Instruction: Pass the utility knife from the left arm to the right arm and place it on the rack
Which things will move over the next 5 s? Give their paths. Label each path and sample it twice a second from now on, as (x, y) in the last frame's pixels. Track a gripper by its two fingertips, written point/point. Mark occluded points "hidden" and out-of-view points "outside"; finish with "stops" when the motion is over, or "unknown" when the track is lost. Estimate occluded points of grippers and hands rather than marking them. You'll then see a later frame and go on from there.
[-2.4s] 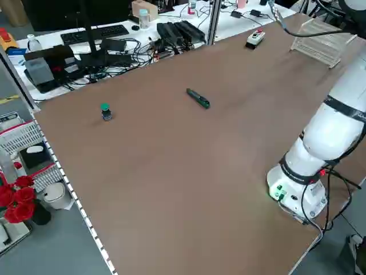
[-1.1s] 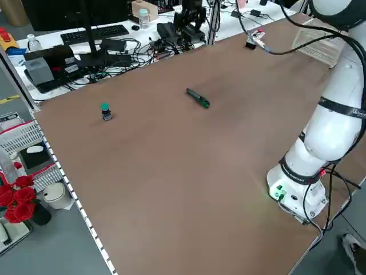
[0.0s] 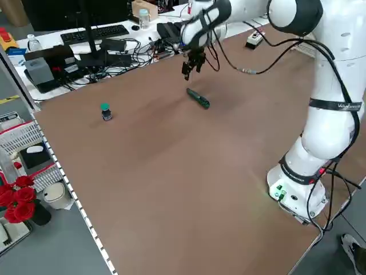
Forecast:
green and black utility knife: (198, 99) (198, 99) (198, 99) (198, 99) (198, 99) (198, 99) (199, 95) (200, 85) (202, 76) (216, 57) (233, 35)
black two-finger gripper: (186, 80)/(198, 72) (189, 91)/(201, 83) (190, 97)/(201, 89) (190, 99)/(200, 92) (191, 99)/(198, 93) (192, 99)/(197, 94) (192, 95)/(196, 91) (193, 86)/(197, 82) (193, 76)/(197, 73) (210, 59)/(213, 55) (230, 39)/(233, 34)

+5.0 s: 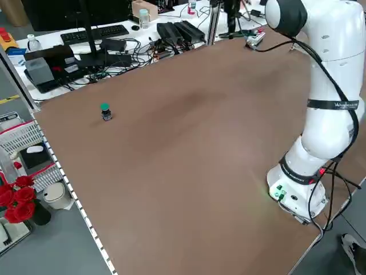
green and black utility knife: (233, 35) (253, 22) (264, 14) (271, 9) (274, 9) (277, 9) stops
black two-finger gripper: (230, 39)/(233, 34) (250, 25)/(252, 21) (260, 17)/(262, 13) (265, 13)/(268, 9) (269, 12)/(272, 8) (273, 12)/(275, 8) (274, 11)/(276, 7) stops

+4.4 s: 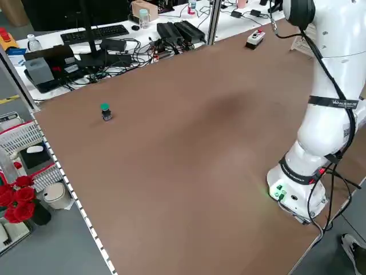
black two-finger gripper: (275, 10)/(277, 6) (276, 11)/(276, 5) (276, 11)/(274, 4) (277, 11)/(272, 2) (256, 11)/(251, 3) (235, 11)/(230, 3) (218, 10)/(214, 3) (208, 8)/(205, 2) (202, 7)/(200, 1) outside outside

